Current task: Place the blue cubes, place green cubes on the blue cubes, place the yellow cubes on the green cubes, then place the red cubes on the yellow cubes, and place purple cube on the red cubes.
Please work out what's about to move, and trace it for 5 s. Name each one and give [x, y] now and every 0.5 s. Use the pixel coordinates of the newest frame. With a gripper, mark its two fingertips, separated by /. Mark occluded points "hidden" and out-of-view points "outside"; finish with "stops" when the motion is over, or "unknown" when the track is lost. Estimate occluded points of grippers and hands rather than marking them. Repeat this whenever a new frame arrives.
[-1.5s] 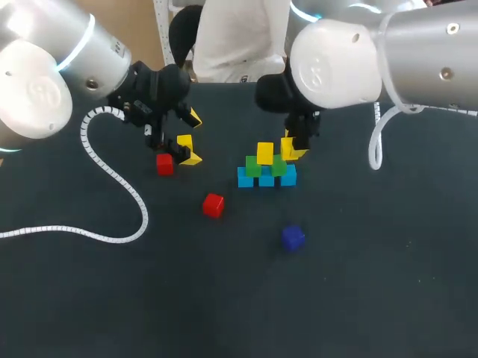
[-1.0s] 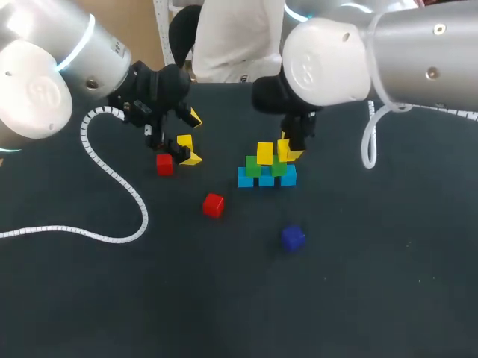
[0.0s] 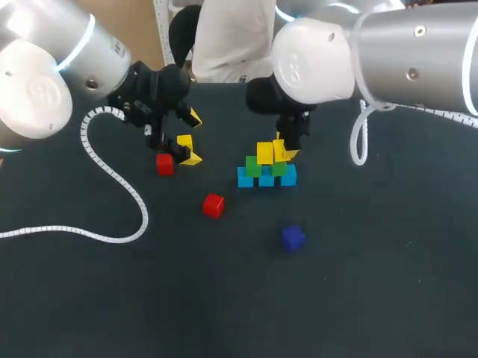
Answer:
robot's left gripper: [197, 125]/[197, 160] [197, 125]/[197, 160] [197, 125]/[197, 160] [197, 125]/[197, 160] [197, 125]/[197, 160] [197, 125]/[197, 160] [197, 125]/[197, 160] [197, 125]/[197, 160] [197, 125]/[197, 160] [197, 125]/[197, 160] [191, 113]/[192, 146]
robot's right gripper: [288, 156]/[283, 146] [287, 158]/[282, 147] [286, 157]/[282, 147] [287, 160]/[281, 146] [289, 163]/[278, 134] [299, 152]/[290, 123] [313, 144]/[308, 114] [325, 138]/[319, 107] [333, 138]/[324, 107] stops

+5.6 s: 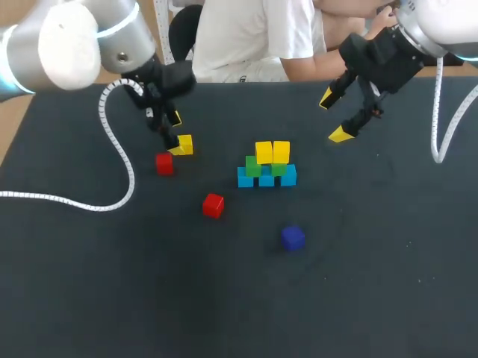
yellow cube: [185, 145] [185, 145] [185, 145] [185, 145] [185, 145] [185, 145] [186, 144] [189, 142] [189, 142] [192, 143] [202, 147]
robot's left gripper: [177, 124]/[179, 151] [181, 127]/[184, 152] [174, 132]/[180, 154] [176, 131]/[181, 154] [176, 129]/[181, 153] [179, 132]/[182, 152] [183, 139]/[183, 147] [190, 134]/[190, 143] [188, 132]/[188, 142] [185, 136]/[186, 146] [188, 142]/[189, 152]

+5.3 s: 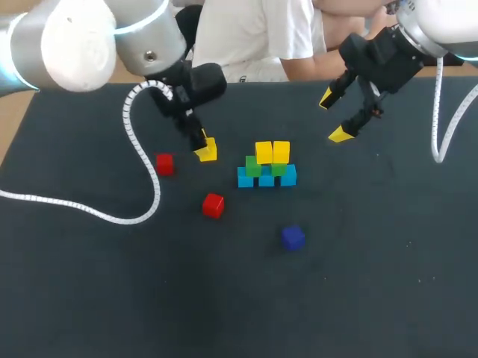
yellow cube: [208, 149] [225, 160] [232, 158] [239, 157] [245, 155] [247, 154] [249, 154] [247, 153] stops
robot's left gripper: [203, 144]/[205, 154] [218, 154]/[221, 164] [226, 150]/[229, 160] [235, 148]/[239, 158] [240, 149]/[243, 159] [241, 151]/[244, 161] [244, 147]/[246, 158] [243, 147]/[245, 157] stops

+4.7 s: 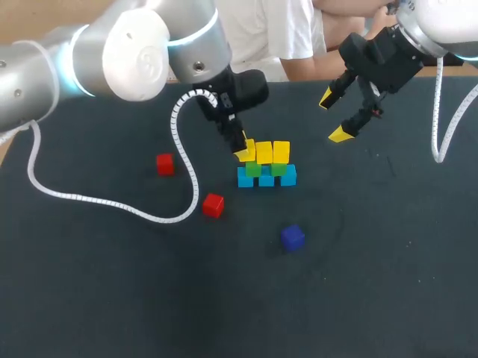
robot's left gripper: [243, 144]/[244, 154] [243, 144]/[244, 154] [244, 145]/[245, 155] [243, 142]/[246, 162] [240, 131]/[245, 160] [231, 130]/[234, 161] [223, 127]/[223, 159] [204, 130]/[204, 163] [216, 158]/[211, 193] [212, 179]/[208, 215] [191, 182]/[195, 218]

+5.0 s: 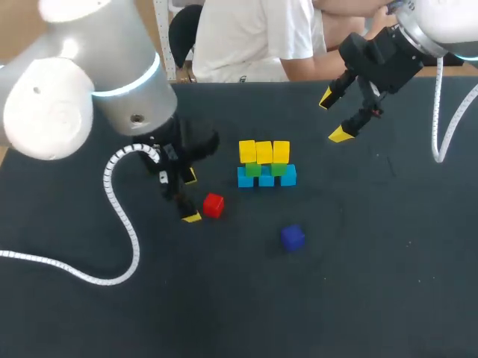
robot's left gripper: [191, 182]/[195, 218] [168, 159]/[173, 193] [174, 144]/[178, 176] [162, 151]/[166, 181] [138, 157]/[141, 185] [151, 150]/[153, 177] [161, 145]/[162, 170] [159, 152]/[161, 175] [154, 154]/[160, 178] [157, 156]/[163, 183] [155, 157]/[164, 184]

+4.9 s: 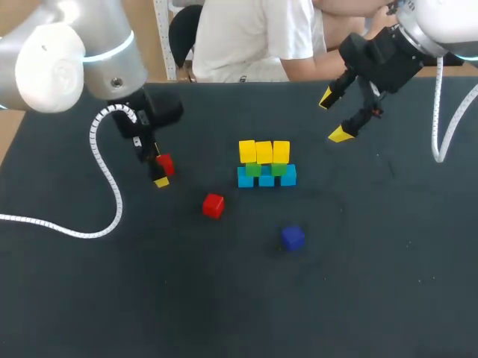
robot's left gripper: [154, 157]/[162, 184] [158, 160]/[168, 187] [160, 165]/[166, 181] [161, 171]/[161, 172] [147, 155]/[156, 175] [134, 159]/[146, 188] [148, 155]/[157, 182] [154, 151]/[163, 178] [159, 150]/[167, 176] stops

